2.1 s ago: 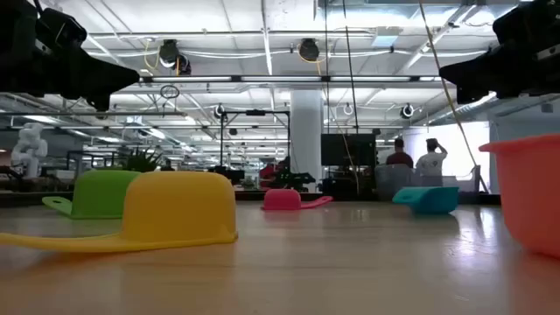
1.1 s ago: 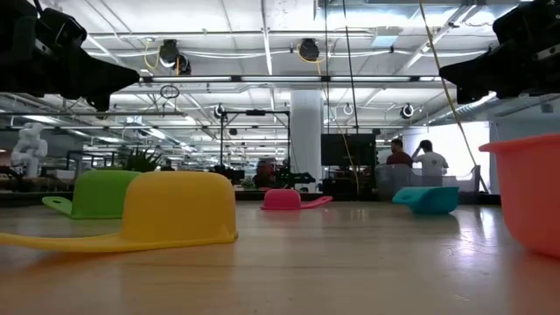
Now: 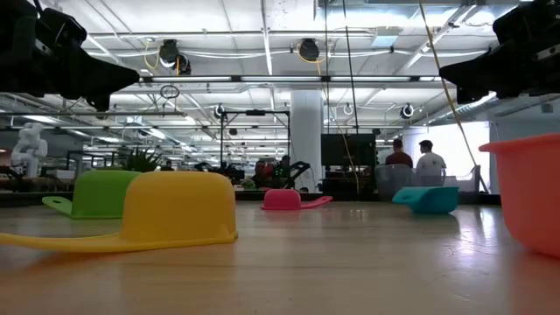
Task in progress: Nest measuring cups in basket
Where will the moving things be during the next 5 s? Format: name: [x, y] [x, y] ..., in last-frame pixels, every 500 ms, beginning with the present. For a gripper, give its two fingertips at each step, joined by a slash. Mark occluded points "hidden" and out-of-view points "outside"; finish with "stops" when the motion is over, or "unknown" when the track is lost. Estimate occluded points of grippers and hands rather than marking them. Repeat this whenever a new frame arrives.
robot's left gripper: [139, 79]/[137, 77] [139, 79]/[137, 77] [139, 79]/[137, 77] [139, 79]/[137, 77] [139, 79]/[137, 77] [139, 78]/[137, 76] [139, 62]/[137, 59] [132, 41]/[129, 37] [133, 12]/outside outside outside
robot's right gripper: [443, 87]/[443, 87] [443, 87]/[443, 87] [442, 70]/[442, 70] [439, 7]/[439, 7] outside outside outside outside [360, 36]/[360, 36] [366, 61]/[366, 61] [361, 60]/[361, 60]

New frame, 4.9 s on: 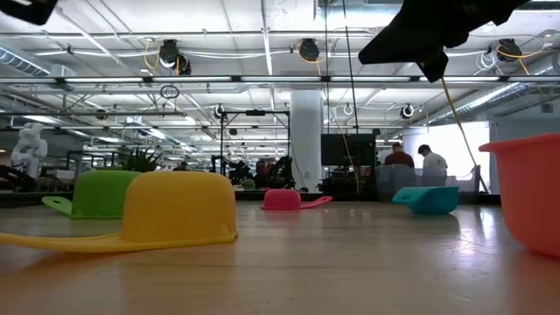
green measuring cup: [101, 195] [101, 195] [101, 195] [101, 195] [101, 195] [101, 195] [102, 195] [106, 194] [117, 187] [129, 181] [139, 181]
robot's left gripper: outside outside outside [53, 160]/[15, 173] [76, 173]/[30, 196] [77, 192]/[37, 215] [79, 200]/[38, 220] [70, 210]/[46, 219] [73, 213]/[52, 220] [69, 216]/[66, 217] [72, 216]/[71, 216]
robot's right gripper: [361, 60]/[361, 60] [362, 59]/[362, 59] [363, 59]/[363, 59] [365, 57]/[365, 57] [368, 55]/[368, 55] [368, 54]/[368, 54] [368, 53]/[368, 53] [372, 50]/[372, 50] stops

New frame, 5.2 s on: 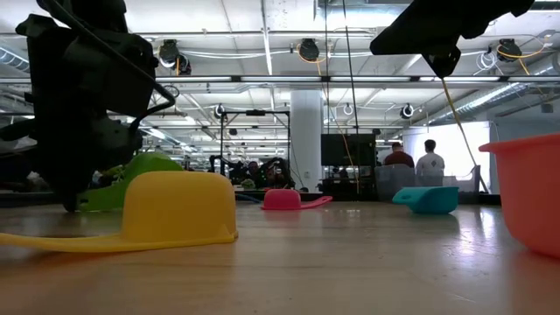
green measuring cup: [143, 181] [163, 177] [196, 153] [242, 89] [266, 56] [272, 59] [276, 50] [298, 29] [343, 28] [372, 43] [410, 31]
robot's left gripper: [72, 214]/[71, 215] [85, 202]/[84, 203] [125, 200]/[124, 200] [215, 118]/[215, 118] [239, 123]/[239, 123] [248, 124]/[248, 124] [252, 117]/[251, 118] [225, 100]/[217, 92] [238, 47]/[232, 27] outside outside
robot's right gripper: [372, 50]/[372, 50] [372, 50]/[372, 50] [333, 54]/[333, 54] [292, 50]/[298, 57] [292, 29]/[310, 41] [294, 48]/[300, 52] [297, 52]/[297, 52] [318, 19]/[318, 19] [349, 18]/[349, 18] [356, 39]/[356, 39] [369, 63]/[369, 63]

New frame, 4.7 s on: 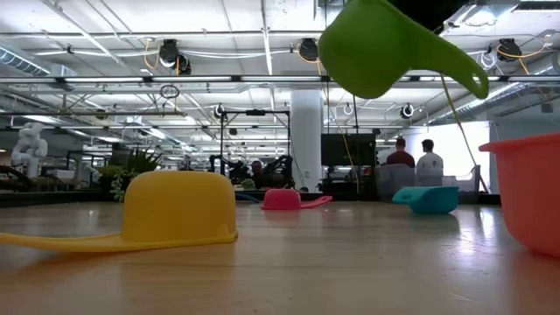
green measuring cup: [382, 49] [429, 19] [442, 2] [433, 1] [433, 1] [433, 2] [437, 2] [447, 7] [447, 5] [362, 3] [293, 1]
robot's right gripper: [356, 57]/[356, 57] [384, 30]/[384, 30] outside outside outside outside outside outside/[362, 5] [368, 12]/[358, 25] outside outside

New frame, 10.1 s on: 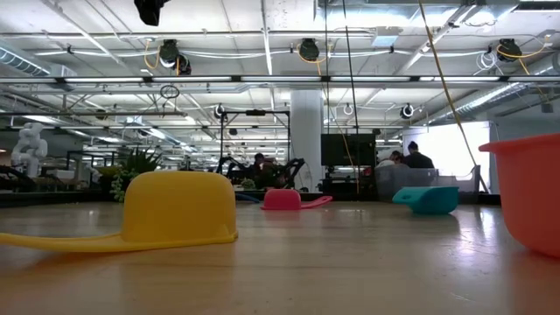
green measuring cup: hidden hidden hidden [502, 10] [532, 5] [541, 79] [532, 128] [514, 143] [501, 145] [490, 144] [479, 143]
coral red measuring cup: [539, 192] [539, 192] [539, 192] [539, 192] [539, 192] [539, 192] [532, 184] [522, 175] [512, 171] [498, 167] [484, 162]
robot's right gripper: outside outside outside outside outside outside outside outside outside outside [529, 82]/[528, 82]

